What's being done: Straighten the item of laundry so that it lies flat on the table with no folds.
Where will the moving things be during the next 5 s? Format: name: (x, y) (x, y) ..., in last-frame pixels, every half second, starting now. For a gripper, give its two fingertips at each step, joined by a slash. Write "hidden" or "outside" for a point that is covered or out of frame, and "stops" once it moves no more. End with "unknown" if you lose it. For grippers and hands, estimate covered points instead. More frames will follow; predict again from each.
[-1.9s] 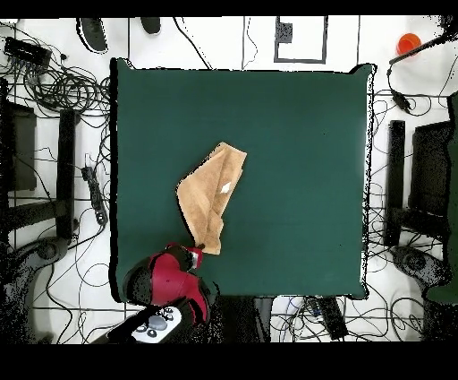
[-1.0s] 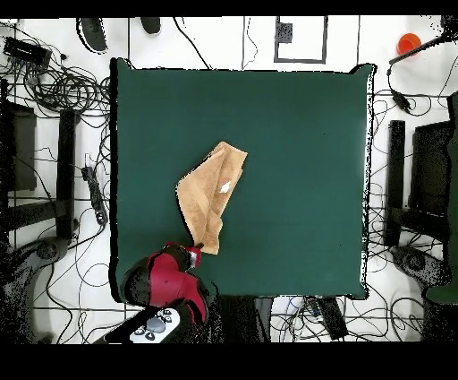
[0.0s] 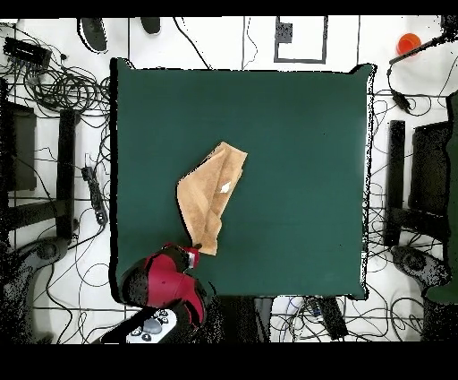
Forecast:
tan towel: (209, 194) (208, 194) (207, 196) (205, 199) (204, 202) (203, 204) stops
gripper: (195, 244)/(195, 244) (194, 244)/(194, 244) (190, 246)/(190, 246) (187, 249)/(187, 249) (184, 252)/(184, 252) (183, 255)/(183, 255) (186, 256)/(186, 256) stops

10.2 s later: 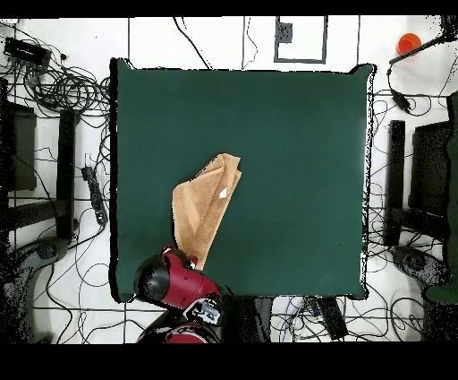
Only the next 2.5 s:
gripper: (181, 251)/(192, 257) (181, 251)/(192, 257) (175, 255)/(186, 261) (163, 269)/(175, 275) (160, 276)/(172, 282) (159, 271)/(170, 277)

